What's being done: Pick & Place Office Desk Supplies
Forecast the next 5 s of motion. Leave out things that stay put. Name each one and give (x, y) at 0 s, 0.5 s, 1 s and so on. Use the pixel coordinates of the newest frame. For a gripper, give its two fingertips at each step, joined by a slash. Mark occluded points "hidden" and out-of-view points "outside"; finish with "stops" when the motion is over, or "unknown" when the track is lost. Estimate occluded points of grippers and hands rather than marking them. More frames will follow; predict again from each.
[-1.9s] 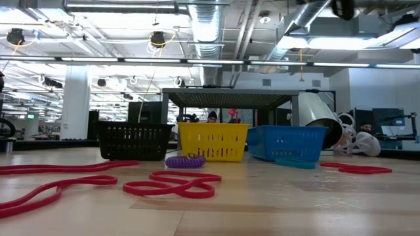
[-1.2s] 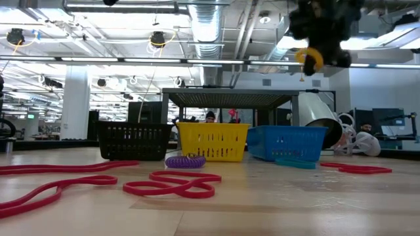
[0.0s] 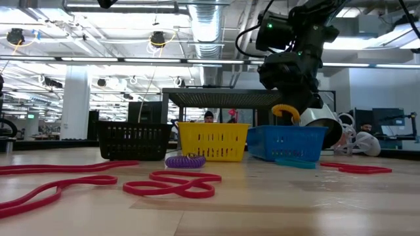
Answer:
red rubber band: (356, 168) (356, 168) (356, 168) (356, 168) (356, 168) (356, 168) (355, 168) (355, 168) (335, 125) (312, 71) (285, 28)
robot's right gripper: (284, 126)/(285, 127) (282, 124)/(287, 129) (284, 95)/(292, 105) (343, 104)/(343, 106) (354, 149)/(353, 148) (362, 171)/(359, 167) (364, 179)/(362, 175) (363, 178)/(362, 178) (363, 166)/(363, 166) (347, 80)/(347, 80) (282, 10)/(282, 10)

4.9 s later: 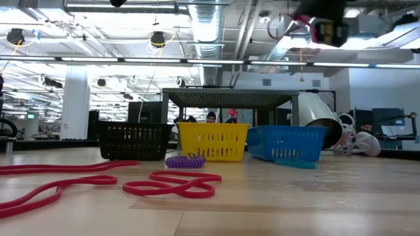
red rubber band: (293, 28) (255, 30) (215, 64) (207, 96) (212, 108) (216, 109) (219, 110) (221, 112) (222, 115) stops
robot's right gripper: (296, 20)/(296, 20) (253, 14)/(253, 14) (211, 39)/(211, 39) (199, 78)/(199, 78) (215, 94)/(215, 94) (216, 95)/(216, 95) (217, 94)/(224, 101) (220, 90)/(229, 101) (216, 87)/(222, 96) (221, 95)/(227, 102) (230, 116)/(236, 120)

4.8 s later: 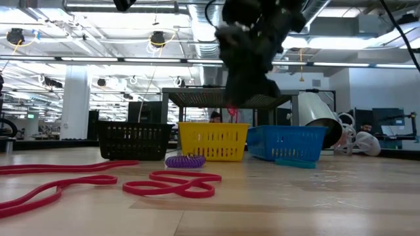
red rubber band: (223, 118) (220, 115) (217, 112) (215, 111) hidden hidden hidden hidden hidden hidden hidden
teal rubber band: (295, 163) (295, 163) (295, 163) (295, 163) (295, 163) (295, 163) (295, 163) (295, 163) (292, 162) (276, 129) (246, 84)
robot's right gripper: (225, 101)/(231, 108) (219, 115)/(223, 117) (214, 96)/(213, 94) (213, 92)/(210, 88) (242, 84)/(245, 86) (291, 93)/(298, 97) (285, 156)/(295, 155) (287, 169)/(296, 167) (288, 168)/(289, 168) (276, 134)/(276, 134) (233, 56)/(233, 56)

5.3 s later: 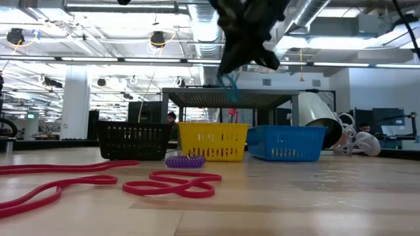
teal rubber band: (229, 87) (215, 111) (218, 115) (214, 113) hidden hidden hidden hidden hidden hidden hidden
robot's right gripper: (220, 73)/(220, 73) (218, 101)/(218, 101) (215, 105)/(215, 105) (205, 96)/(211, 102) (204, 97)/(218, 108) (221, 51)/(227, 60) (287, 23)/(290, 28) (327, 25)/(328, 30) outside/(391, 4) outside outside

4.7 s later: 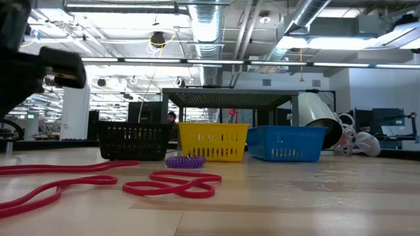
Crayola crayon box: hidden hidden hidden hidden hidden hidden hidden hidden (47, 59) (117, 77) (140, 88)
robot's left gripper: outside outside outside outside outside outside outside outside (76, 31)/(76, 31) (133, 43)/(133, 43) (144, 56)/(144, 56)
robot's right gripper: outside outside outside outside outside outside outside outside outside/(259, 8) outside outside

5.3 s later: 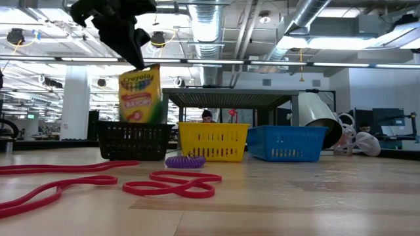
Crayola crayon box: (140, 98) (139, 104) (135, 106) (133, 108) (133, 111) hidden hidden hidden hidden hidden hidden
robot's left gripper: (142, 69)/(142, 69) (138, 77)/(138, 77) (136, 75)/(136, 75) (137, 77)/(137, 77) (142, 82)/(140, 82) (143, 84)/(138, 82) (143, 100)/(136, 99) (136, 82)/(130, 76) (13, 40)/outside outside outside

